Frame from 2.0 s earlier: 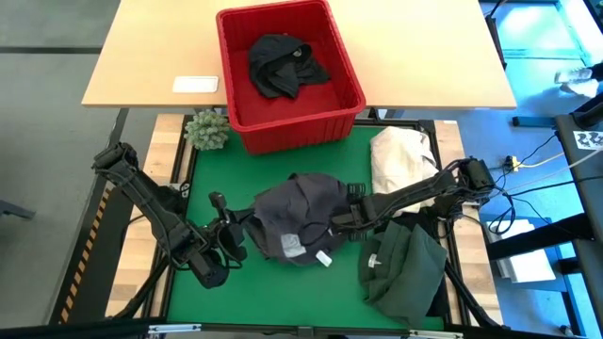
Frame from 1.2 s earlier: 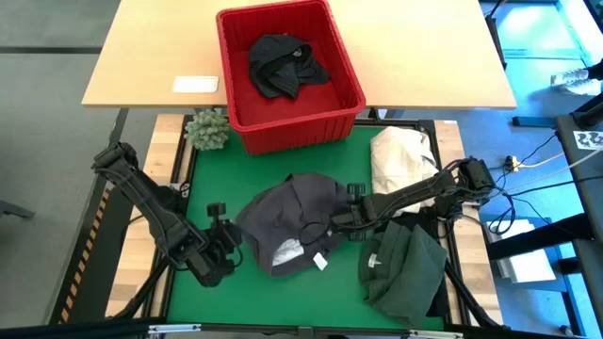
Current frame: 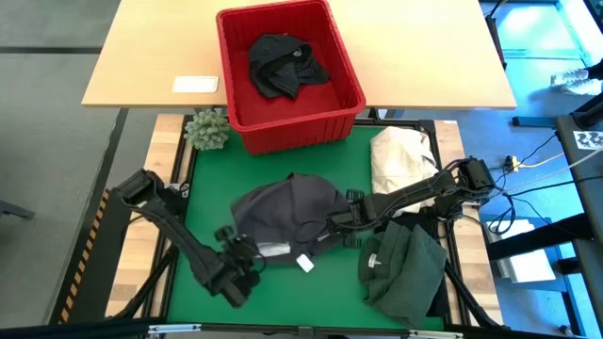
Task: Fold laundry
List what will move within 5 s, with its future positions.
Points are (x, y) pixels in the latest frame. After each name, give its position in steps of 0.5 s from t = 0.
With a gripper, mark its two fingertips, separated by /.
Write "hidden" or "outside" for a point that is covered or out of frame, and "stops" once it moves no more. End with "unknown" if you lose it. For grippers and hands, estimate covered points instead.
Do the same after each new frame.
left gripper: (249, 239)/(256, 249) (230, 236)/(238, 249) (223, 237)/(230, 252) (222, 236)/(230, 251) (224, 235)/(230, 247) (224, 237)/(229, 247) (221, 239)/(228, 250) (220, 239)/(227, 252) (224, 239)/(229, 248) (234, 234)/(236, 238) (245, 221)/(247, 225)
right gripper: (327, 229)/(327, 233) (322, 229)/(322, 233) (321, 229)/(321, 233) (321, 229)/(321, 233) (321, 229)/(321, 233) (321, 227)/(321, 231) (319, 223)/(319, 227) (318, 221)/(318, 225) (318, 221)/(318, 225) (322, 213)/(322, 217) (332, 192)/(332, 195)

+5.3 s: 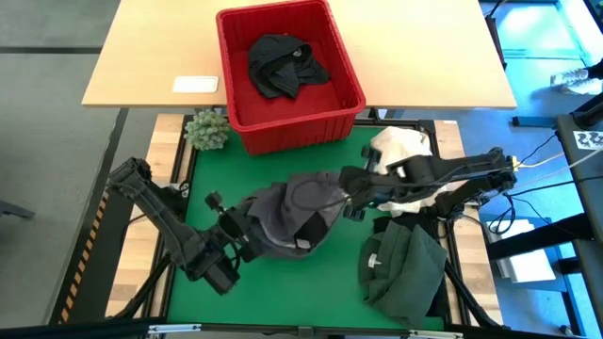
dark grey shorts: (292, 213) (284, 201) (276, 192) (273, 191) (270, 190) (263, 190) (259, 199) (261, 198) (264, 198) (268, 199) (269, 200)
left gripper: (253, 214)/(254, 218) (235, 191)/(236, 195) (221, 173)/(221, 176) (217, 170)/(218, 174) (214, 167)/(215, 171) (215, 158)/(216, 162) (216, 153)/(217, 157) (231, 147)/(233, 150) (246, 143)/(248, 146) (256, 146)/(258, 149) (259, 149)/(261, 152)
right gripper: (337, 179)/(337, 183) (337, 161)/(337, 164) (337, 146)/(337, 150) (333, 147)/(333, 151) (330, 149)/(330, 152) (315, 175)/(315, 179) (302, 202)/(302, 206) (284, 221)/(284, 225) (273, 235)/(273, 239) (272, 242)/(273, 247) (270, 244)/(274, 250)

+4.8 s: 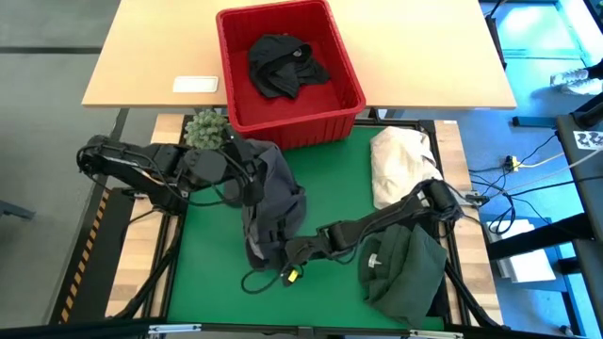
dark grey shorts: (269, 200) (270, 199) (271, 198) (272, 197) (275, 196) (275, 196) (276, 194) (277, 192) (279, 188) (281, 186) (285, 184)
left gripper: (259, 149)/(261, 152) (260, 148)/(262, 150) (261, 146)/(263, 149) (262, 145)/(264, 148) (262, 144)/(264, 147) (262, 144)/(264, 147) (261, 142)/(263, 145) (261, 141)/(263, 144) (255, 144)/(257, 147) (243, 154)/(245, 157) (228, 162)/(228, 165)
right gripper: (271, 247)/(273, 251) (268, 248)/(277, 247) (265, 250)/(280, 241) (263, 249)/(283, 237) (275, 242)/(295, 232) (280, 244)/(297, 232) (282, 237)/(294, 230) (285, 238)/(289, 236) (309, 220)/(312, 217) (334, 188)/(337, 185) (354, 162)/(356, 159)

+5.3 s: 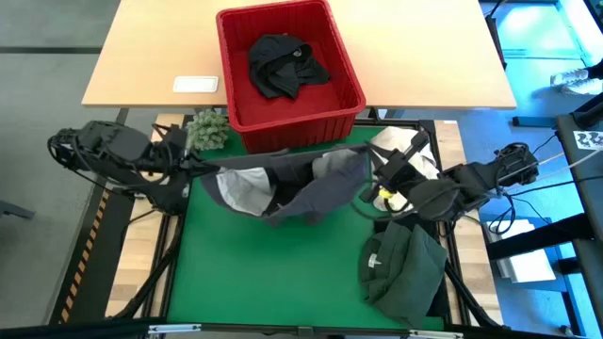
dark grey shorts: (287, 183) (286, 172) (284, 162) (282, 160) (281, 166) (282, 185) (288, 225) (288, 250) (287, 264) (286, 269) (286, 269)
left gripper: (219, 167)/(219, 170) (214, 155)/(214, 159) (208, 144)/(208, 148) (207, 142)/(207, 146) (208, 146)/(208, 149) (214, 174)/(214, 178) (226, 240)/(226, 244) (225, 278)/(225, 287) (220, 290)/(220, 307) (231, 265)/(229, 283) (234, 247)/(235, 256)
right gripper: (366, 146)/(367, 143) (366, 135)/(367, 132) (366, 123)/(367, 120) (364, 126)/(365, 122) (361, 135)/(362, 131) (360, 167)/(360, 163) (359, 233)/(359, 230) (359, 263)/(360, 254) (357, 267)/(359, 249) (342, 245)/(345, 227) (329, 227)/(331, 219)

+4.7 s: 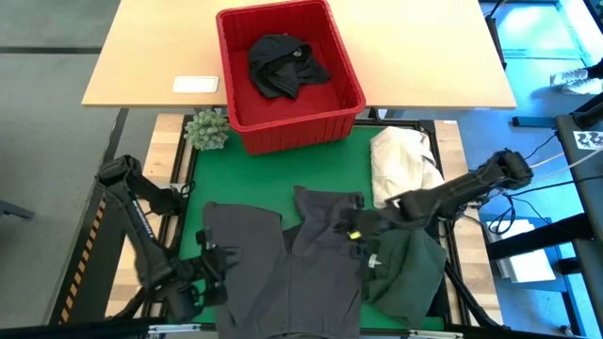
dark grey shorts: (286, 269) (286, 269) (286, 256) (286, 239) (286, 238) (277, 259) (274, 265) (274, 265) (276, 257) (279, 248) (282, 239)
left gripper: (237, 249)/(236, 266) (232, 246)/(235, 251) (232, 225)/(235, 229) (239, 216)/(241, 220) (253, 236)/(256, 240) (257, 245)/(261, 251) (258, 219)/(261, 229) (261, 212)/(263, 220) (265, 209)/(267, 215) (269, 203)/(271, 208) (273, 200)/(275, 204)
right gripper: (334, 231)/(337, 216) (327, 225)/(328, 220) (323, 205)/(324, 201) (320, 190)/(321, 186) (315, 199)/(316, 193) stops

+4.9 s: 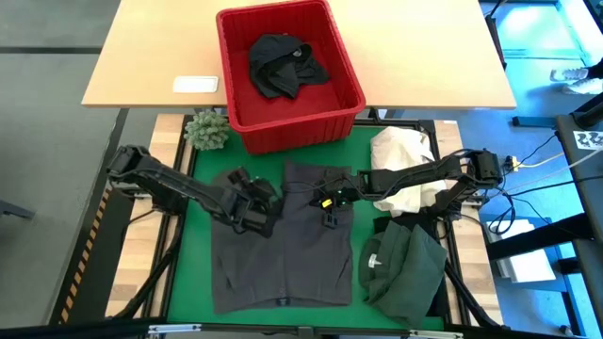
dark grey shorts: (282, 239) (282, 239) (282, 239) (280, 243) (275, 252) stops
left gripper: (273, 199)/(275, 202) (274, 203)/(276, 209) (275, 202)/(277, 211) (274, 210)/(275, 219) (267, 237)/(269, 245) (263, 231)/(265, 242) (261, 204)/(261, 219) (263, 206)/(263, 215) (266, 192)/(266, 197) (265, 189)/(265, 197) (264, 215)/(264, 226)

